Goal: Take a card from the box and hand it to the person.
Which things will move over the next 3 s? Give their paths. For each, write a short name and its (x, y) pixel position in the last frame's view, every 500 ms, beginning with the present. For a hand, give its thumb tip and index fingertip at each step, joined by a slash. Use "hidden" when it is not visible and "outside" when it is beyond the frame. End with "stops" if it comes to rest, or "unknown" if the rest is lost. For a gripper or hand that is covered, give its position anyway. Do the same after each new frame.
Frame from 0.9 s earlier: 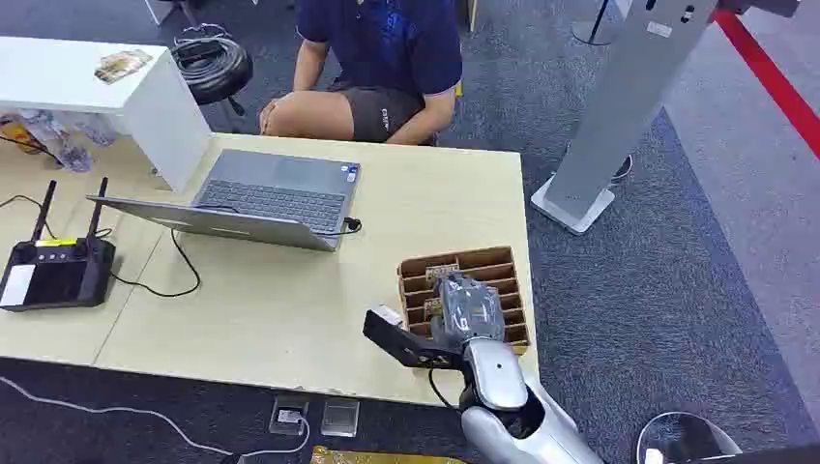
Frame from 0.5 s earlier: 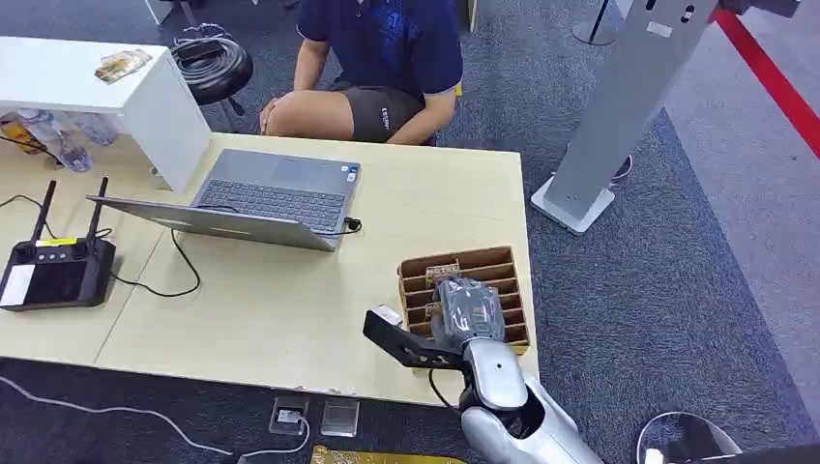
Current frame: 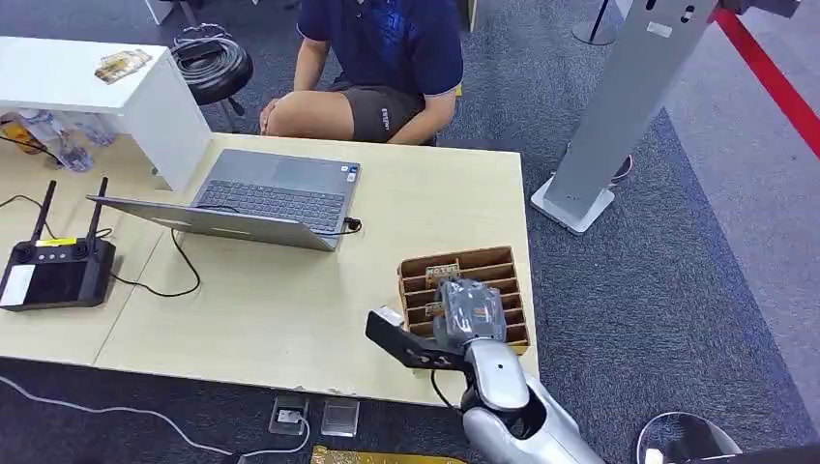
robot hand: (442, 311)/(448, 301) (444, 313)/(449, 304) (446, 315)/(450, 306) (446, 314)/(450, 305) (464, 295)/(469, 283) (471, 250)/(477, 236) (469, 187)/(477, 173)
human hand on the right: outside outside (359, 104)/(357, 111) (387, 111)/(386, 119) (410, 124)/(411, 131) (423, 149)/(426, 163) (429, 182)/(434, 209)

